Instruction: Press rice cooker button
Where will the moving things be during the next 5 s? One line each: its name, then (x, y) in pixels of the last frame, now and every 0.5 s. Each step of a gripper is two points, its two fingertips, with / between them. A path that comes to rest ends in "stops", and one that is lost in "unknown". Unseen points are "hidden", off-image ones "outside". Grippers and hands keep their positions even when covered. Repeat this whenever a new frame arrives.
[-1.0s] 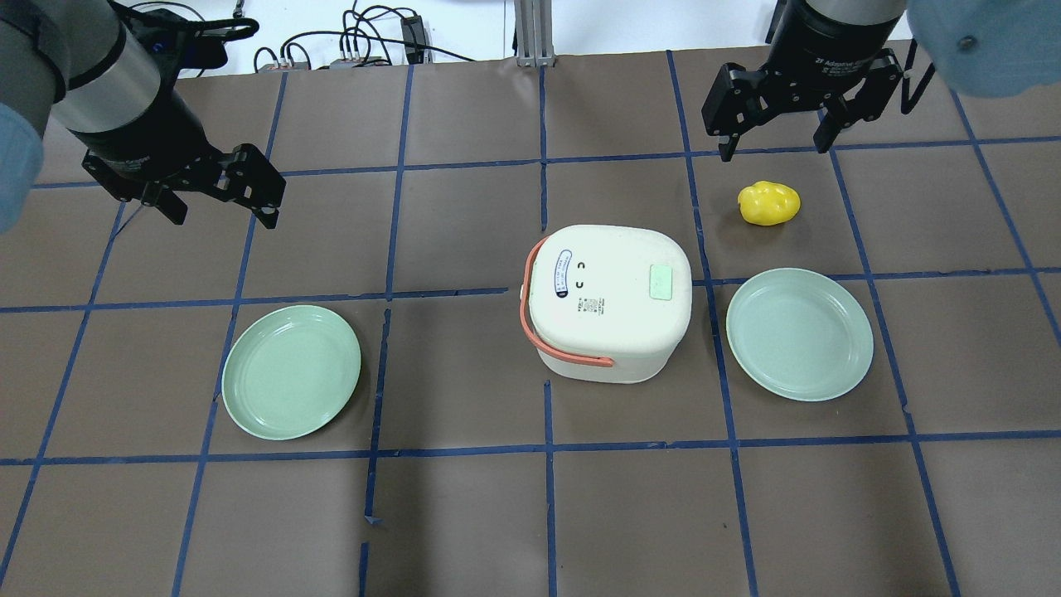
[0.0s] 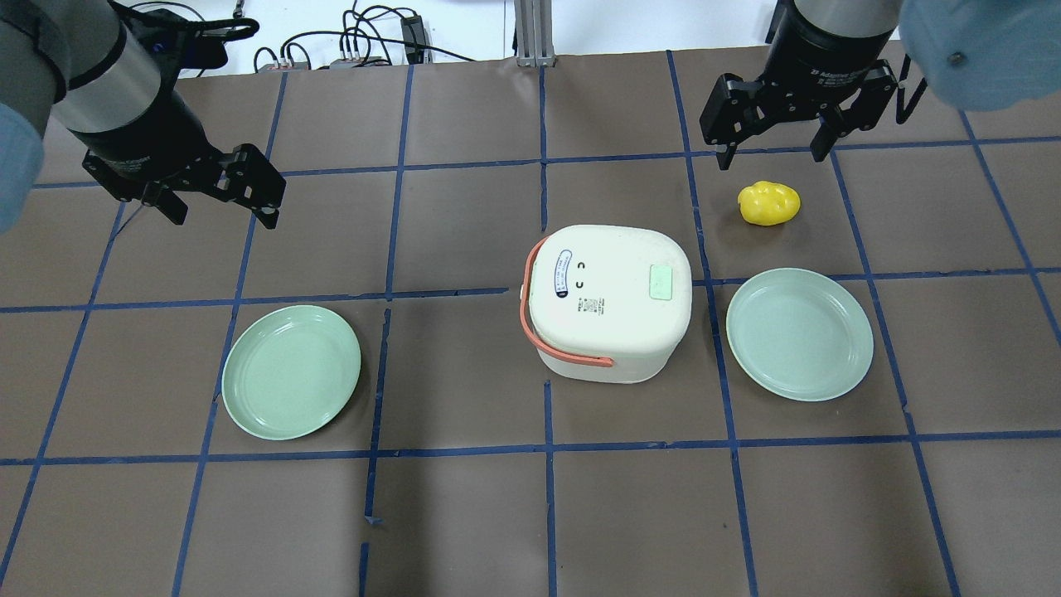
white rice cooker lid: (610, 287) (610, 287) (610, 287) (610, 287) (610, 287) (610, 287) (610, 287) (610, 287) (610, 287) (591, 275) (569, 260)
robot's right gripper: (724, 162)/(812, 156) (712, 168)/(799, 161) (686, 177)/(768, 174) (658, 221)/(687, 222) (668, 255)/(668, 255) (664, 266)/(664, 266) (662, 270)/(662, 270) (662, 270)/(662, 270) (661, 273)/(662, 273) (660, 273)/(661, 273) (663, 228)/(685, 229)

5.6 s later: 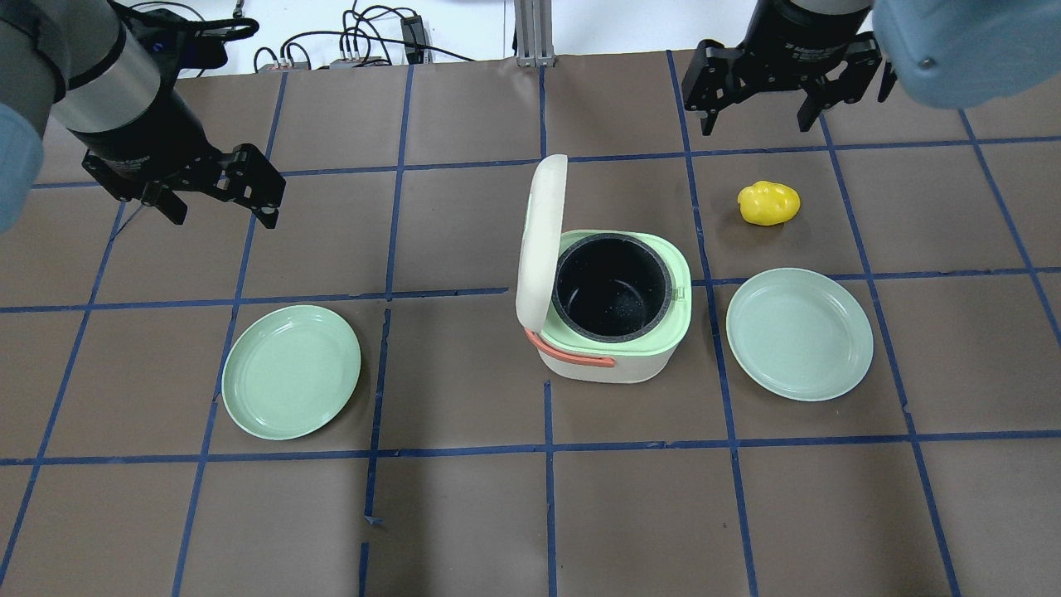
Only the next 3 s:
robot's right gripper: (706, 128)/(796, 126) (736, 133)/(825, 127) (725, 142)/(814, 136) (720, 146)/(809, 139) (719, 157)/(807, 151) stops

